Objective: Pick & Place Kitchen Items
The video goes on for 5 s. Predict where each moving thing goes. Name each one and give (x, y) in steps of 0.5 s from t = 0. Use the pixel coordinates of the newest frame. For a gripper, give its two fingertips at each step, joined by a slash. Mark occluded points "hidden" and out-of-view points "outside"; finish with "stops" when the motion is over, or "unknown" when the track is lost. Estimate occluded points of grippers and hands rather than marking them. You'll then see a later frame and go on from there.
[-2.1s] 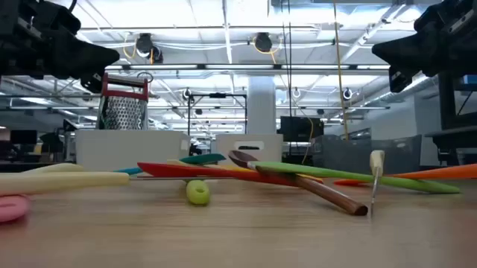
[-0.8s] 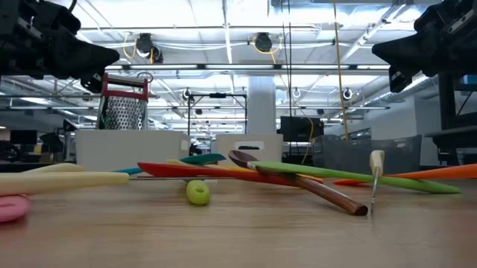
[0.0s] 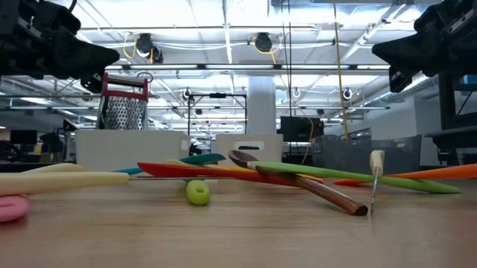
robot's left gripper: (119, 56)/(117, 54) (119, 56)/(117, 54) (127, 61)/(126, 59) (128, 62)/(127, 60) stops
robot's right gripper: (372, 57)/(372, 57) (372, 53)/(372, 53) (368, 53)/(368, 54) (367, 53)/(367, 54) (360, 16)/(360, 17) outside (355, 41)/(340, 47) (359, 82)/(337, 83) (373, 122)/(346, 120) (390, 141)/(357, 139) (385, 153)/(353, 150)

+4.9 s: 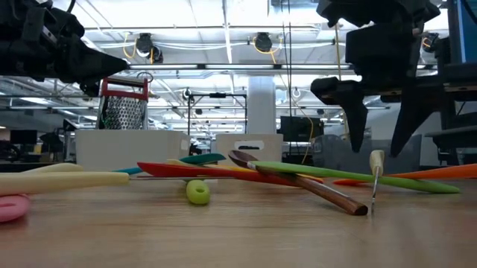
cream-handled table knife: (376, 177) (376, 175) (367, 148) (358, 121) (349, 94) (314, 28) hidden hidden hidden hidden hidden
dark wooden spoon: (300, 182) (300, 182) (293, 181) (287, 181) (280, 180) stops
robot's left gripper: (127, 65)/(126, 64) (127, 65)/(126, 64) (127, 65)/(126, 64) (127, 65)/(126, 64) (127, 64)/(126, 62) (127, 50)/(127, 47) (126, 31)/(125, 28) outside outside outside outside
robot's right gripper: (385, 152)/(353, 149) (392, 167)/(364, 163) (381, 166)/(364, 163) (380, 162)/(372, 160) (383, 115)/(376, 114) (339, 41)/(335, 45) outside outside outside outside outside

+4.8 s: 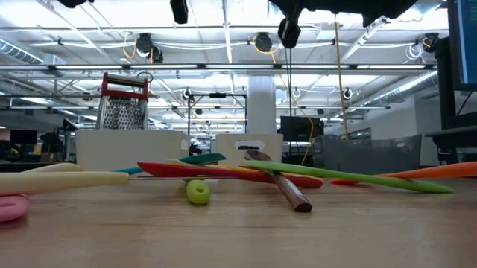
cream-handled table knife: hidden hidden hidden hidden hidden hidden hidden (201, 20) (154, 43) (136, 75) (115, 103)
robot's left gripper: outside outside outside outside (231, 2)/outside outside outside (199, 29)/(200, 26) (142, 64)/(143, 64) (106, 88)/(105, 89) (86, 104)/(84, 105)

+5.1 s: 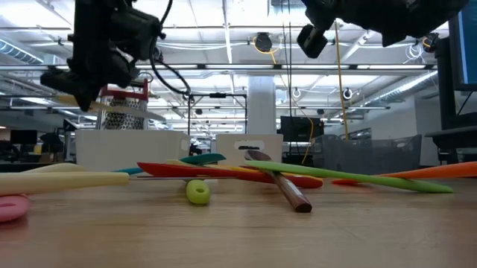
cream-handled table knife: (110, 109) (102, 132) (99, 137) (97, 141) hidden hidden hidden hidden hidden hidden hidden
robot's left gripper: (82, 110)/(80, 111) (79, 125)/(77, 126) (78, 131)/(76, 132) (80, 129)/(70, 132) (90, 110)/(84, 113) (81, 49)/(89, 39) (67, 14)/outside (58, 31)/(87, 22) (45, 112)/(76, 113) (48, 142)/(75, 148) (36, 138)/(63, 145)

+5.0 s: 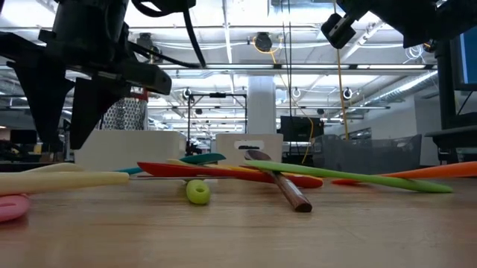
cream-handled table knife: (31, 173) (31, 173) (31, 173) (25, 169) (18, 165) (10, 101) (92, 70) (142, 59) (158, 36) (174, 20) (182, 18)
robot's left gripper: (36, 138)/(63, 145) (26, 159)/(55, 165) (24, 173)/(53, 179) (41, 177)/(54, 179) (30, 173)/(45, 176) (34, 107)/(46, 108) (117, 58)/(125, 55) (141, 33)/(147, 29) (148, 6)/(153, 2) outside outside
robot's right gripper: outside outside outside outside outside outside outside outside outside outside outside/(225, 6)

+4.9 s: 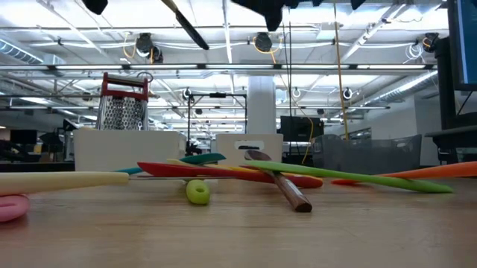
cream-handled table knife: (181, 18) (187, 17) (194, 15) (201, 14) (205, 16) (203, 10) (208, 22) (210, 29) (211, 33) (213, 31) (217, 21)
robot's right gripper: outside (210, 8)/(215, 26) (199, 18)/(207, 35) (201, 24)/(206, 33) (205, 33)/(205, 34) (206, 35)/(206, 35) (208, 45)/(208, 45) (211, 52)/(211, 52) (217, 62)/(217, 62) (222, 52)/(222, 52) (224, 21)/(224, 21)

